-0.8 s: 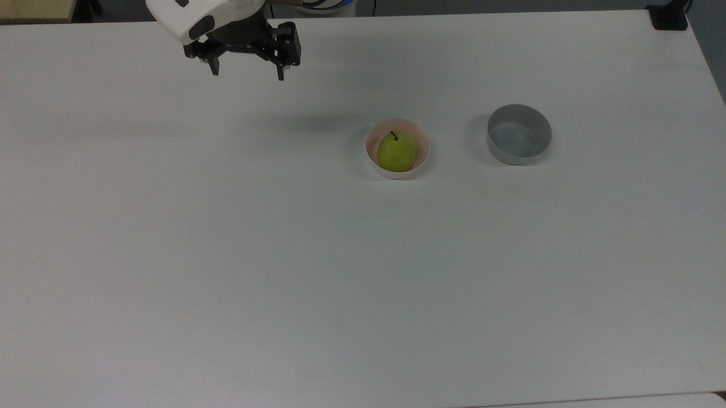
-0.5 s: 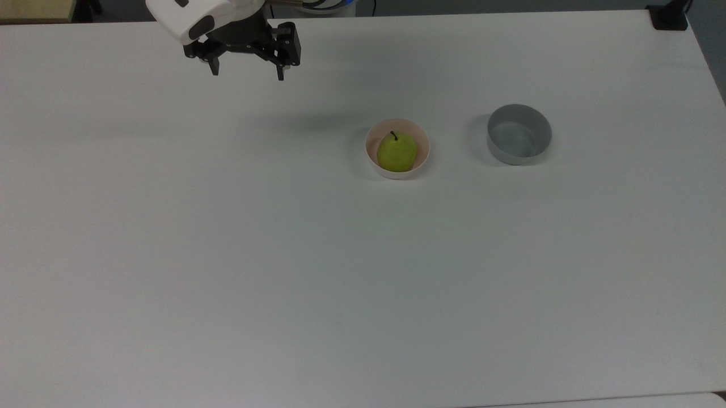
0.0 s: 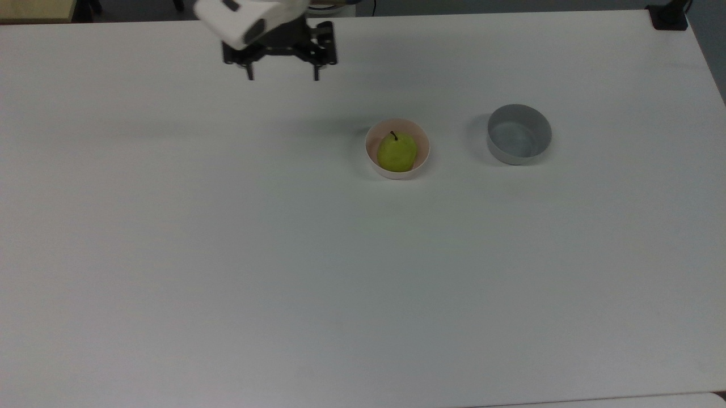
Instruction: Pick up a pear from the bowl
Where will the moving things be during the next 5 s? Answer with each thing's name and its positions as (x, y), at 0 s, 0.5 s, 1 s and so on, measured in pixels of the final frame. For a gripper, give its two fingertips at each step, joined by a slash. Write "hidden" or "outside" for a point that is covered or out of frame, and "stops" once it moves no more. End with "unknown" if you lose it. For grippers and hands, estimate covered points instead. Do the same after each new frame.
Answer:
green pear: (397, 152) (397, 152) (397, 152) (397, 152) (399, 152) (388, 127) (343, 114) (252, 114) (253, 138) (260, 157) (267, 163)
gripper: (256, 76)/(315, 76) (355, 77)/(410, 67) (382, 114)/(432, 102) (381, 148)/(424, 135) (387, 157)/(419, 146) (376, 132)/(412, 119) (321, 116)/(360, 104) (229, 113)/(270, 105) (233, 145)/(271, 137) (237, 156)/(275, 149) (230, 156)/(279, 147)

